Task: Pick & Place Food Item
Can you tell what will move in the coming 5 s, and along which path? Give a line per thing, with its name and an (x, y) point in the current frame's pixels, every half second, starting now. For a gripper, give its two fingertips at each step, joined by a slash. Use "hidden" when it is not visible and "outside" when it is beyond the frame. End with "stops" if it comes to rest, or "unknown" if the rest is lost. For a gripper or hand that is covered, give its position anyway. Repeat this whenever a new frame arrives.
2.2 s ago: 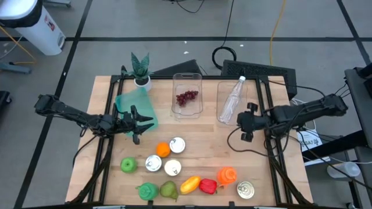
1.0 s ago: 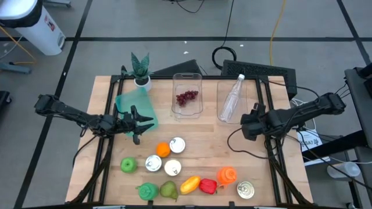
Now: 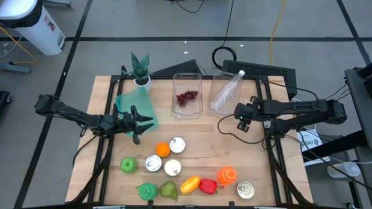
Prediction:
robot's right gripper: (243, 114)/(245, 110) (242, 108)/(245, 104) (230, 124)/(231, 120) (224, 120)/(225, 118) (232, 110)/(232, 109) (225, 114)/(225, 113) (218, 130)/(218, 129) (209, 137)/(208, 135) (194, 129)/(194, 128) (183, 139)/(183, 138) (180, 144)/(179, 141)

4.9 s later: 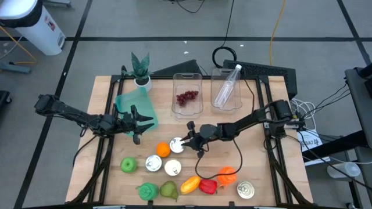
silver tin can: (177, 145) (177, 145) (178, 144) (182, 139) (183, 138) (183, 138) (183, 138) hidden (197, 139) stops
robot's left gripper: (153, 119)/(154, 124) (153, 119)/(154, 124) (153, 118)/(154, 124) (153, 119)/(154, 124) (153, 119)/(154, 124) (156, 119)/(157, 123) (180, 134)/(180, 136) (185, 136)/(186, 137) (198, 137)/(198, 139) (204, 138)/(204, 140) (188, 139)/(188, 142)
robot's right gripper: (181, 144)/(180, 141) (179, 144)/(178, 142) (181, 141)/(180, 139) (186, 133)/(185, 132) (195, 133)/(195, 133) (197, 131)/(197, 131) (217, 124)/(217, 124) (223, 123)/(223, 123) (223, 123)/(223, 123) (225, 114)/(225, 114) (218, 111)/(218, 111)

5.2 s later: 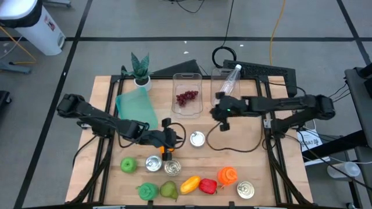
silver tin can: (197, 139) (197, 139) (197, 139) (197, 139) (197, 139) (197, 136) (197, 133) (196, 132) (195, 131) stops
robot's left gripper: (183, 138)/(183, 141) (179, 139)/(179, 141) (178, 142)/(178, 144) (178, 142)/(178, 144) (179, 141)/(179, 143) (180, 138)/(180, 140) (182, 137)/(182, 139) (190, 137)/(189, 146) (190, 130)/(189, 144) (194, 130)/(193, 145) (195, 123)/(195, 136)
robot's right gripper: (210, 112)/(210, 112) (199, 139)/(198, 136) (199, 145)/(197, 140) (200, 148)/(198, 143) (201, 147)/(199, 143) (201, 142)/(201, 141) (200, 139)/(200, 139) (198, 140)/(198, 140) (196, 135)/(196, 135) stops

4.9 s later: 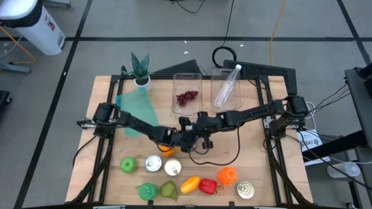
silver tin can: (194, 129) hidden hidden hidden (143, 111) (144, 113) hidden hidden hidden hidden hidden
robot's left gripper: (194, 123)/(195, 137) (195, 130)/(195, 135) (189, 127)/(190, 132) (158, 113)/(160, 119) (139, 112)/(142, 117) (133, 106)/(136, 111) stops
robot's right gripper: (195, 133)/(195, 133) (195, 133)/(195, 133) (194, 133)/(194, 132) (212, 130)/(211, 127) (222, 130)/(222, 130) stops

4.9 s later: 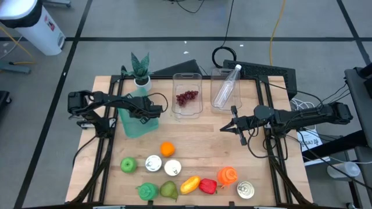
robot's left gripper: (132, 106)/(135, 110) (133, 107)/(138, 112) (133, 109)/(138, 116) (134, 110)/(140, 121) (129, 103)/(135, 113) (150, 114)/(150, 118) (149, 118)/(149, 120) (148, 121)/(148, 123) (148, 117)/(148, 119) stops
robot's right gripper: (220, 130)/(220, 130) (220, 130)/(220, 130) (220, 130)/(220, 130) (220, 130)/(220, 130) (220, 130)/(220, 130) (220, 130)/(220, 130) (221, 131)/(221, 131) (223, 130)/(223, 130) (223, 123)/(223, 123) (224, 129)/(224, 129) (221, 121)/(221, 120)

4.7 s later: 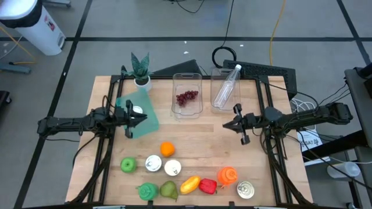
robot's left gripper: (147, 116)/(147, 118) (147, 115)/(147, 117) (147, 115)/(147, 117) (146, 113)/(146, 115) (146, 113)/(146, 115) (146, 113)/(147, 115) (145, 108)/(146, 110) stops
robot's right gripper: (223, 125)/(223, 125) (222, 124)/(221, 122) (222, 127)/(221, 122) (226, 152)/(225, 143) (234, 180)/(228, 160) (234, 180)/(228, 161) (230, 169)/(228, 151) (229, 169)/(226, 150) (235, 179)/(227, 160) (241, 180)/(233, 163) (237, 183)/(230, 165)

